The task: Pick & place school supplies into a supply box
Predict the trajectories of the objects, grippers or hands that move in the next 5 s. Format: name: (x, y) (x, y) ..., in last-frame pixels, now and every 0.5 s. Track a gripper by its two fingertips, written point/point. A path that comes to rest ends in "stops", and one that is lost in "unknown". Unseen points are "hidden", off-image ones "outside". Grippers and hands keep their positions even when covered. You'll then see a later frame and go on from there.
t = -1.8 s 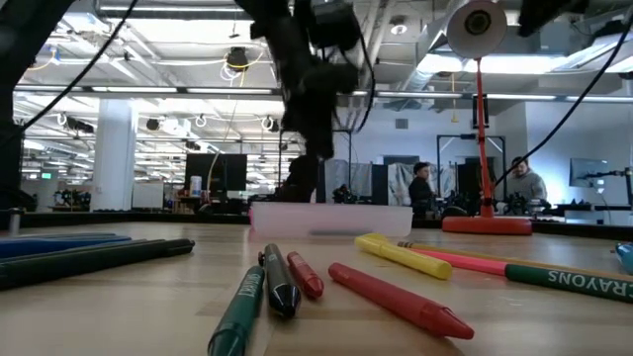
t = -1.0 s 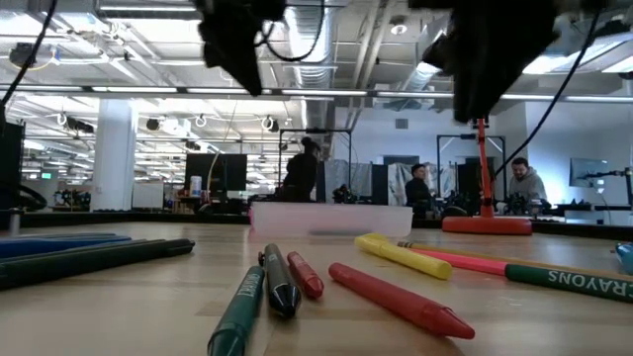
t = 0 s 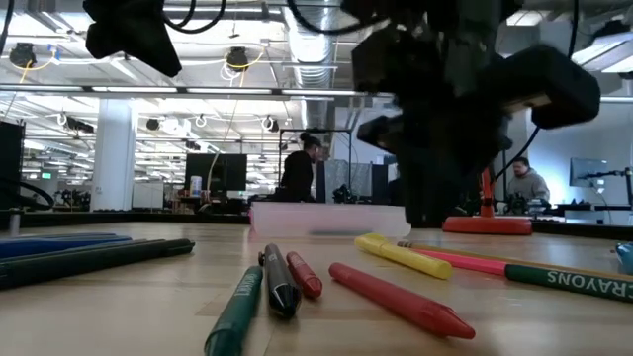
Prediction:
yellow wooden pencil: (529, 263) (529, 263) (529, 263) (528, 264) (527, 264) (527, 264) (527, 264) (527, 257) (497, 250) (474, 248) (464, 246)
yellow highlighter: (403, 256) (403, 256) (403, 256) (395, 256) (388, 256) stops
green crayon: (576, 283) (576, 283) (576, 283) (565, 289) (555, 295) (556, 294) (560, 291) stops
robot's right gripper: (433, 224)/(417, 222) (418, 228)/(406, 227) (419, 238)/(406, 236) (429, 242)/(422, 241) (440, 217)/(423, 216) (424, 212)/(426, 216) (439, 253)/(445, 255) (449, 256)/(453, 256) (428, 251)/(430, 251) (410, 244)/(410, 244) (405, 243)/(410, 243)

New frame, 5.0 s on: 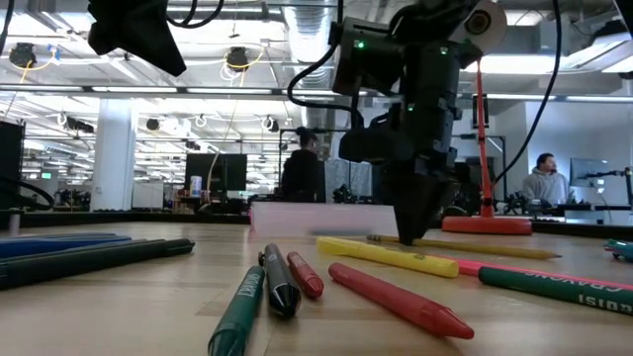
yellow wooden pencil: (464, 246) (463, 246) (467, 246) (470, 248) (472, 248) (474, 248) (438, 247) (402, 246) stops
robot's right gripper: (405, 243)/(410, 243) (399, 207)/(406, 209) (470, 222)/(461, 219) (512, 245)/(500, 243) (448, 217)/(442, 217) (511, 243)/(498, 241) (510, 263)/(498, 262) (394, 214)/(391, 215) (352, 203)/(348, 201) (355, 231)/(354, 231) (365, 237)/(367, 237)

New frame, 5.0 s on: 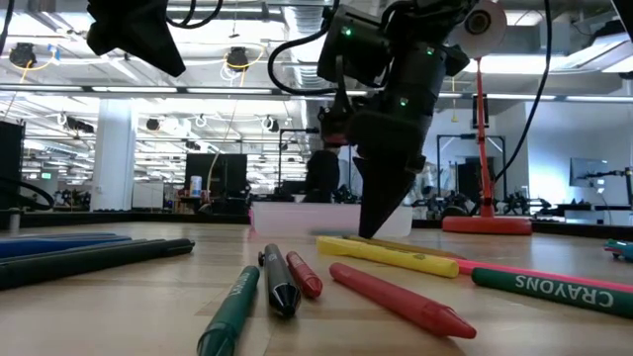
yellow wooden pencil: (404, 246) (420, 248) (433, 247) (435, 247) (437, 247) (439, 248) (441, 248) (429, 247) stops
robot's right gripper: (365, 237)/(367, 237) (382, 243)/(390, 242) (401, 251)/(409, 251) (400, 252)/(415, 253) (398, 252)/(419, 254) (402, 252)/(428, 255) (420, 255)/(444, 259) (410, 252)/(429, 256) (403, 242)/(424, 246) (383, 212)/(400, 218) (431, 215)/(420, 216)

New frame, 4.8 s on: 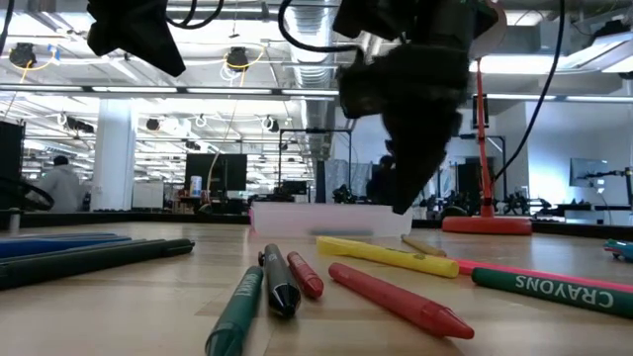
yellow wooden pencil: (424, 246) (424, 246) (423, 247) (420, 246) (419, 243) (423, 243) (430, 243) (435, 234) (385, 178) (342, 154) (332, 170)
robot's right gripper: (401, 209)/(401, 212) (424, 216)/(408, 214) (423, 231)/(404, 226) (426, 251)/(406, 245) (432, 251)/(430, 251) (434, 253)/(433, 252) (433, 253)/(433, 253) (437, 237)/(437, 237) (393, 170)/(393, 170) (343, 160)/(343, 160) (327, 163)/(327, 163)

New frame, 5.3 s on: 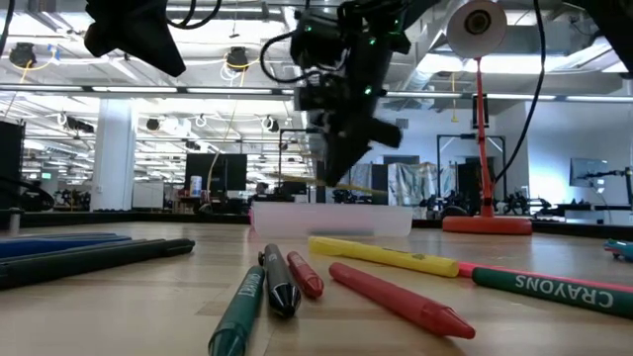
yellow wooden pencil: (328, 184) (324, 191) (326, 228) stops
robot's left gripper: (181, 75)/(183, 73) (180, 76)/(183, 73) (181, 75)/(184, 73) (181, 75)/(184, 73) (193, 65)/(196, 63) (198, 61)/(201, 58) (204, 61)/(207, 58) (204, 78)/(206, 75) (211, 85)/(213, 83) stops
robot's right gripper: (327, 186)/(327, 186) (325, 194)/(324, 194) (330, 194)/(328, 191) (310, 92)/(311, 94) (329, 26)/(329, 30) (333, 19)/(334, 24) (336, 23)/(337, 28) (329, 13)/(331, 19) (327, 6)/(328, 13) (328, 13)/(330, 18) (328, 12)/(330, 18)

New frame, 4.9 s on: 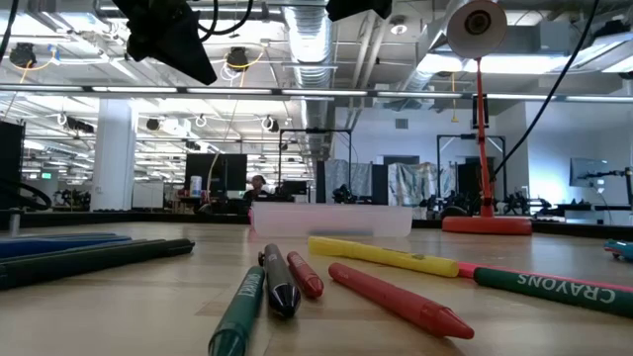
robot's left gripper: (213, 83)/(215, 81) (213, 83)/(215, 81) (192, 87)/(193, 83) (153, 83)/(153, 77) (120, 112)/(118, 107) (187, 95)/(187, 91) (211, 74)/(211, 68) (134, 102)/(136, 95) (91, 175)/(94, 172) (90, 204)/(102, 195) (86, 224)/(96, 221)
robot's right gripper: (328, 13)/(330, 18) (329, 11)/(330, 17) (358, 21)/(358, 27) (368, 10)/(367, 18) (420, 32)/(418, 38) outside outside (502, 37)/(501, 42) (483, 39)/(482, 41) (483, 41)/(481, 46) (483, 40)/(480, 46)

